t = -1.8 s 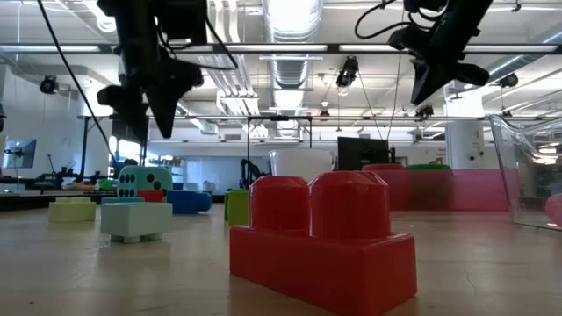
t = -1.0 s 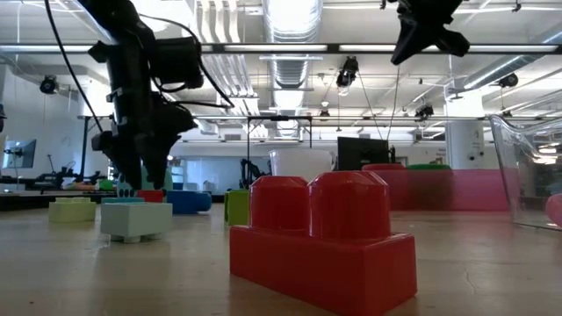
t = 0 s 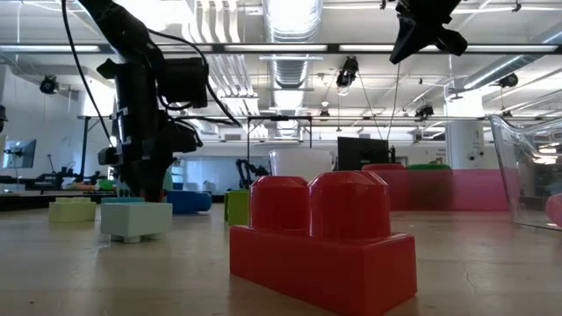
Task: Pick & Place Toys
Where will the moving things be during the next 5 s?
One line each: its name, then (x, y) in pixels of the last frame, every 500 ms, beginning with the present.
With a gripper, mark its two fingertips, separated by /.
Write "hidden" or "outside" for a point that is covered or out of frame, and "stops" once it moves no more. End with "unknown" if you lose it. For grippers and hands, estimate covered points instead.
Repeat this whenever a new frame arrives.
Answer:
small red block: (150, 200) (176, 131) (202, 62) (223, 10) hidden hidden hidden hidden hidden hidden hidden
robot's left gripper: (148, 206)/(155, 206) (158, 174)/(165, 170) (209, 62)/(214, 51) (232, 8)/outside outside outside outside outside (240, 6)/outside (238, 16)/outside (232, 38)/outside
robot's right gripper: (391, 62)/(392, 62) (378, 50)/(379, 51) outside/(326, 16) outside outside outside outside outside outside outside outside

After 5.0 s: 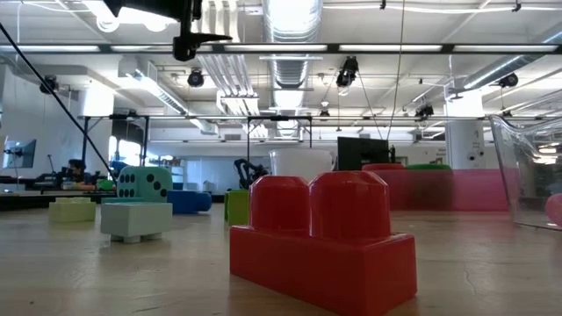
pinkish-red block: (557, 209) (557, 209) (557, 209) (554, 202) (553, 199) (559, 209) (559, 209) (559, 209) (559, 209) (552, 208) (544, 206)

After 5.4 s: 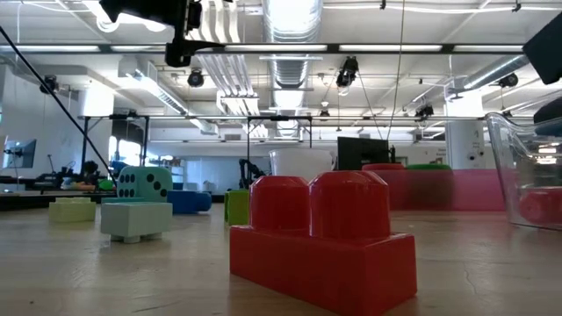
robot's left gripper: (225, 45)/(232, 2) (218, 61)/(230, 21) (199, 86)/(219, 56) (170, 101)/(195, 90) (153, 122)/(179, 117) (152, 122)/(178, 114) (170, 147)/(202, 144) (174, 172)/(208, 168) (164, 197)/(201, 193) (174, 206)/(210, 199) (180, 206)/(199, 202)
robot's right gripper: outside outside outside outside outside/(490, 36) (407, 14)/(426, 37) (395, 19)/(415, 40) (390, 14)/(410, 37) stops

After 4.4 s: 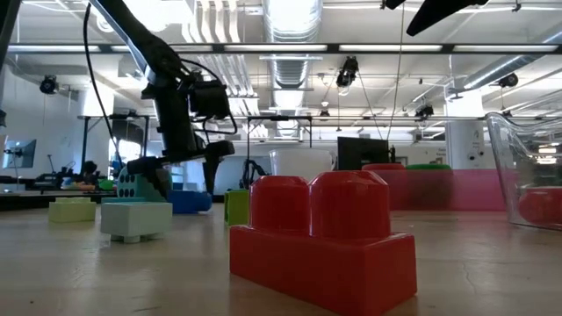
orange block: hidden hidden hidden (225, 134) (253, 31) (266, 3) hidden hidden hidden hidden hidden
robot's left gripper: (174, 206)/(211, 198) (177, 206)/(200, 202) (184, 205)/(199, 203) (227, 137)/(236, 125) (248, 16)/outside outside outside outside outside outside outside
robot's right gripper: (388, 12)/(408, 36) (387, 12)/(408, 36) (386, 13)/(407, 36) (361, 27)/(381, 38) outside outside outside outside outside outside outside

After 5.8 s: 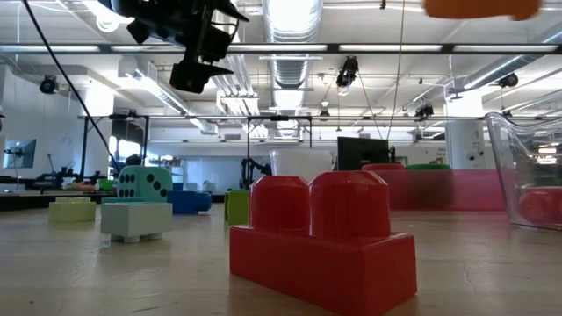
orange block: (481, 6) (537, 77) (558, 133) hidden hidden hidden hidden hidden hidden hidden hidden
robot's left gripper: (232, 70)/(246, 19) (232, 73)/(246, 24) (232, 73)/(246, 24) (233, 73)/(246, 24) (232, 73)/(246, 24) (232, 73)/(246, 24) (232, 74)/(245, 24) (232, 74)/(245, 24) (228, 77)/(244, 28) (189, 122)/(210, 83) (184, 140)/(195, 107)
robot's right gripper: outside/(499, 7) outside outside outside outside outside outside outside outside outside outside

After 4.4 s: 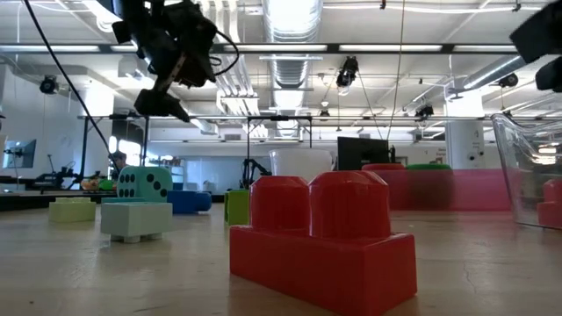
blue block: (187, 202) (187, 202) (187, 202) (187, 202) (187, 202) (188, 200) (197, 176) (251, 3) hidden hidden hidden
robot's left gripper: (188, 119)/(212, 80) (186, 135)/(200, 102) (181, 160)/(185, 146) (172, 196)/(169, 195) (188, 198)/(181, 199) (179, 209)/(175, 210) (183, 187)/(184, 183) (259, 7)/outside outside outside outside
robot's right gripper: outside outside outside/(515, 39) outside/(468, 32) outside/(450, 31) outside/(434, 27) outside/(418, 21) outside outside outside outside

